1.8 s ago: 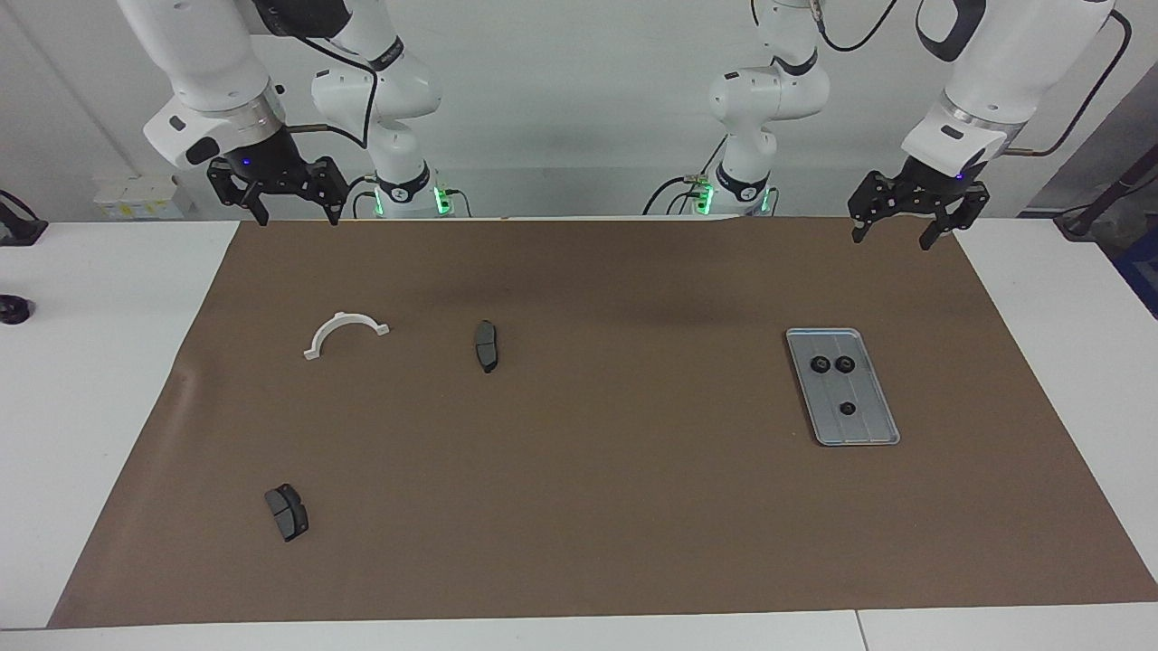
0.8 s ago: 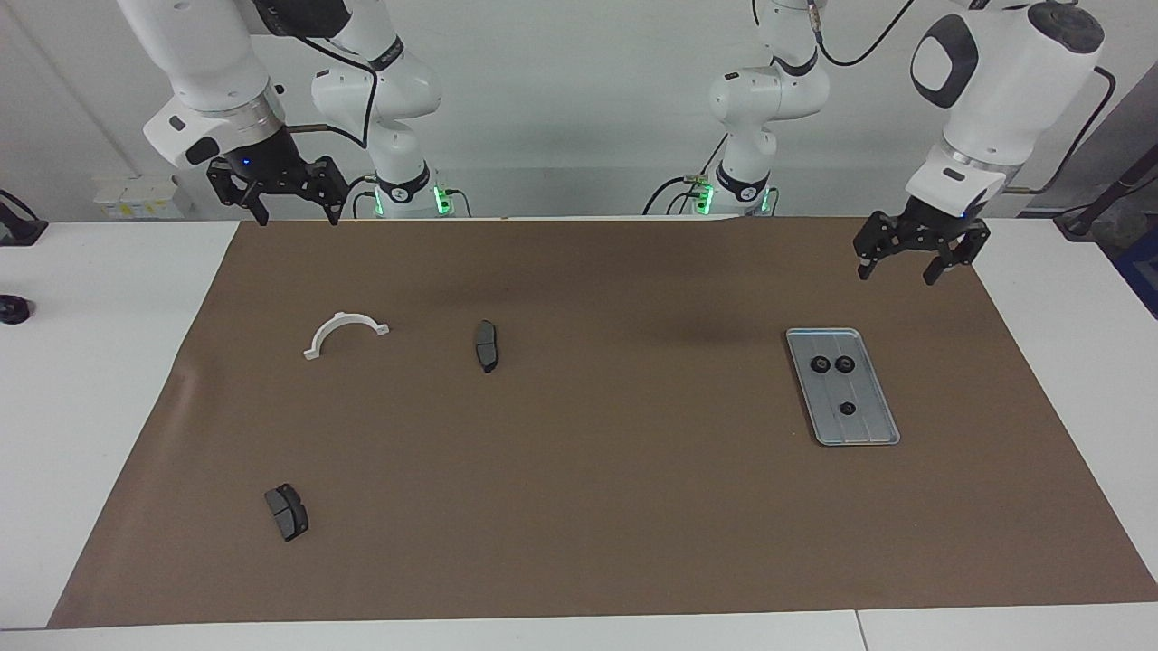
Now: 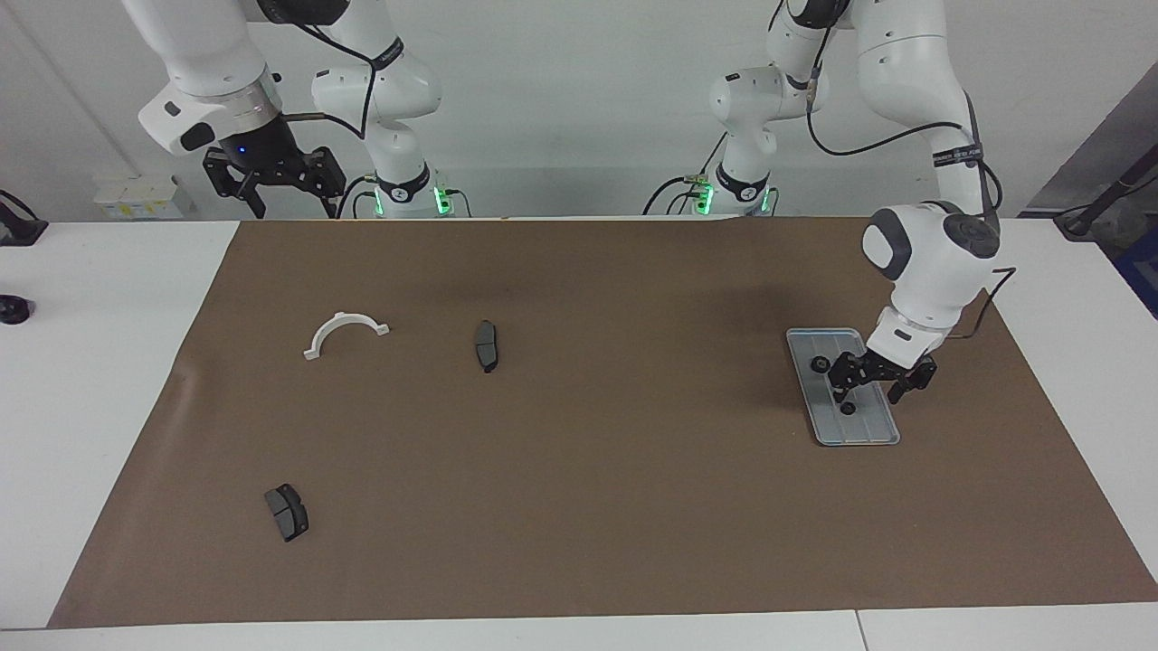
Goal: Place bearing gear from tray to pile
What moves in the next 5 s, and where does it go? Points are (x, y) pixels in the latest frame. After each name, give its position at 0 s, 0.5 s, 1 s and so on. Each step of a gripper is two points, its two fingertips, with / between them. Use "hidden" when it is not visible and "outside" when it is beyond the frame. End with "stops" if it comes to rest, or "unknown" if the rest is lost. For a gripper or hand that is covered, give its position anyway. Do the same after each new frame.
small black bearing gear: (847, 409) (847, 409) (847, 409) (847, 409) (846, 406) (801, 395) (675, 394) (597, 396) stops
robot's left gripper: (842, 400)/(892, 401) (834, 411)/(879, 412) (839, 412)/(860, 413) (842, 413)/(857, 413) (844, 411)/(856, 412) (787, 393)/(800, 393) (624, 390)/(637, 389) (587, 398)/(601, 397) (596, 392)/(644, 384) (774, 386)/(814, 361) (838, 389)/(866, 361)
robot's right gripper: (263, 214)/(329, 213) (263, 213)/(329, 213) (262, 213)/(328, 213) (255, 207)/(321, 207) (256, 227)/(323, 225) (309, 263)/(374, 260) (381, 312)/(442, 311) (388, 340)/(449, 339) (419, 367)/(478, 366) (498, 381)/(554, 379) (552, 420)/(603, 422)

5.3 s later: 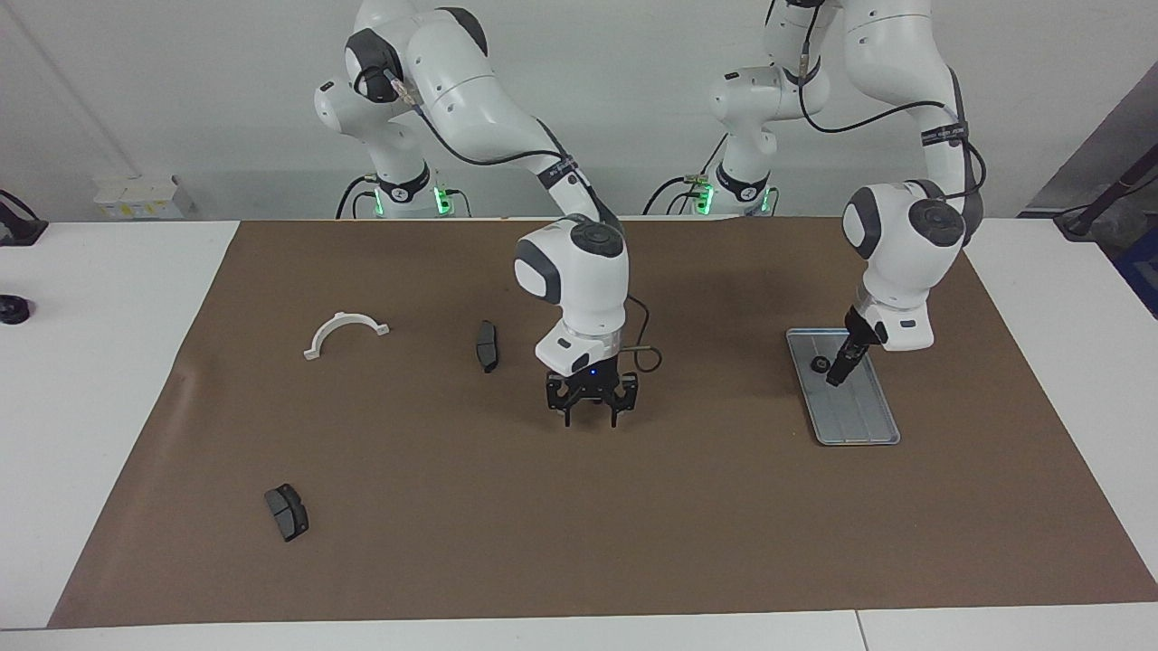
small black bearing gear: (597, 398) (597, 398) (597, 398) (597, 398) (598, 399) (580, 411) (521, 437) (394, 464) (317, 452) (304, 429) (324, 419)
black bearing gear: (820, 363) (820, 363) (820, 363) (826, 365) (839, 368) (814, 371) (731, 380) (611, 402) (590, 412) stops
robot's left gripper: (835, 384)/(855, 352) (811, 381)/(825, 355) (816, 376)/(823, 363) (822, 378)/(829, 366) (844, 372)/(853, 360) (831, 376)/(846, 368) (725, 381)/(746, 380) (597, 405)/(616, 408) (576, 414)/(595, 416) (570, 411)/(612, 409) (720, 385)/(766, 367)
robot's right gripper: (568, 424)/(611, 425) (581, 413)/(619, 413) (580, 413)/(609, 413) (588, 408)/(612, 408) (591, 404)/(611, 405) (590, 408)/(602, 408) (514, 440)/(527, 442) (388, 466)/(402, 467) (309, 458)/(324, 459) (298, 427)/(313, 428) (302, 417)/(333, 417)

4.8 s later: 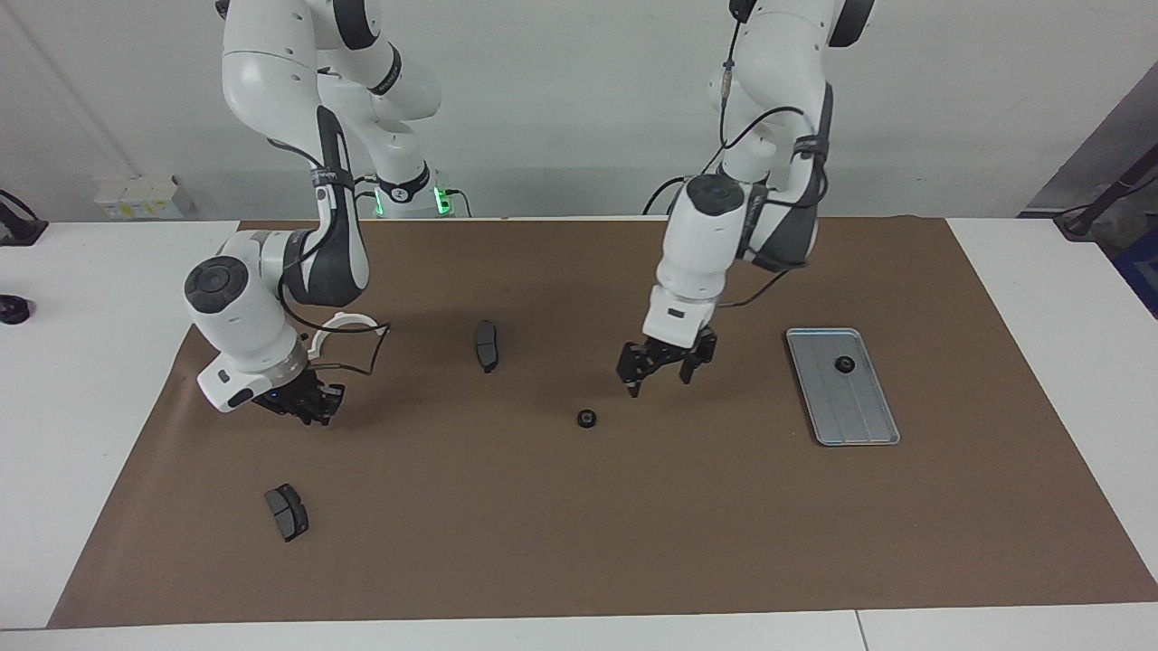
black bearing gear: (586, 418) (586, 418) (586, 418) (586, 418) (586, 418) (586, 418) (583, 418) (559, 428) (468, 463) (365, 484) (327, 481)
black bearing gear: (845, 363) (845, 363) (845, 363) (845, 363) (845, 363) (845, 363) (849, 363) (806, 363) (667, 378) (569, 399) (572, 407)
robot's left gripper: (635, 395)/(682, 382) (816, 388)/(863, 375) (838, 377)/(884, 371) (826, 370)/(860, 364) (831, 372)/(855, 368) (836, 372)/(852, 369) (851, 370)/(868, 368) (812, 368)/(830, 366) (662, 384)/(681, 384) (560, 405)/(578, 406) (563, 413)/(583, 414)
robot's right gripper: (309, 421)/(324, 421) (303, 420)/(346, 420) (437, 431)/(481, 428) (533, 428)/(579, 422) (568, 424)/(613, 418) (567, 423)/(605, 417) (574, 423)/(593, 420) (558, 428)/(577, 426) (458, 469)/(479, 467) (348, 488)/(371, 486) (315, 485)/(338, 482)

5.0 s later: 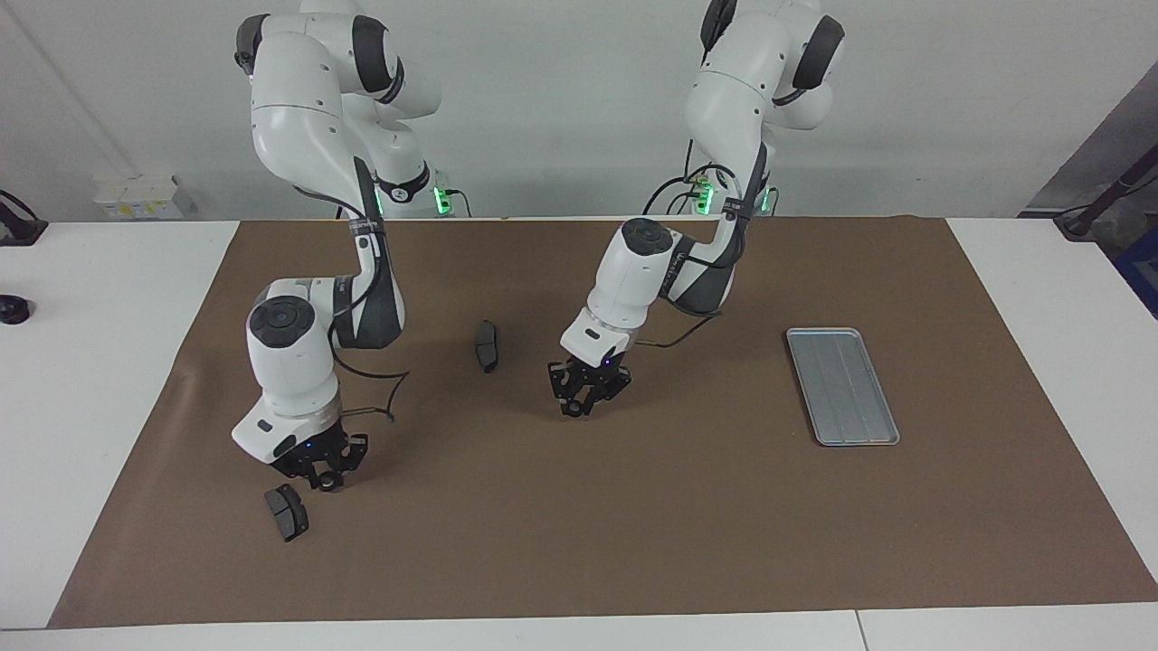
black bearing gear: (327, 481) (304, 467) (317, 470) stops
black bearing gear: (572, 407) (575, 414) (575, 414) (575, 414) (575, 414) (575, 414) (575, 414) (575, 414) (573, 415) (552, 426) (481, 456)
robot's left gripper: (563, 413)/(583, 414) (555, 409)/(597, 411) (645, 391)/(697, 388) (771, 370)/(826, 372) (878, 337)/(935, 348) (913, 295)/(978, 306) (851, 258)/(915, 266) (858, 242)/(921, 249) (862, 215)/(926, 223) stops
robot's right gripper: (315, 485)/(338, 482) (291, 468)/(317, 466) (293, 466)/(341, 461) (431, 464)/(477, 457) (536, 434)/(579, 426) (554, 428)/(595, 421) (564, 423)/(598, 417) (559, 425)/(589, 421) (560, 426)/(584, 422) (550, 431)/(568, 429) (473, 466)/(493, 465)

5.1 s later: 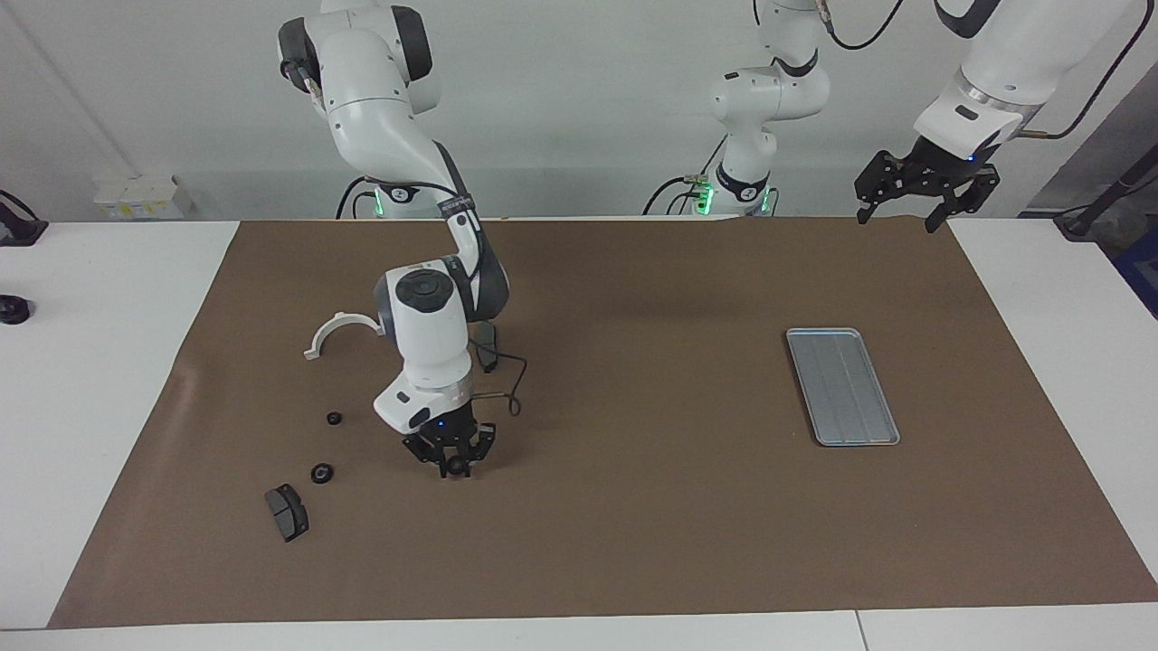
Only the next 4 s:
black bearing gear: (456, 467) (386, 479) (362, 483) stops
robot's right gripper: (445, 474)/(465, 474) (367, 490)/(388, 489) (347, 490)/(375, 489) (325, 463)/(371, 463) (272, 398)/(325, 403) (234, 309)/(299, 317) (270, 304)/(336, 305) (270, 304)/(336, 303) (275, 296)/(339, 295)

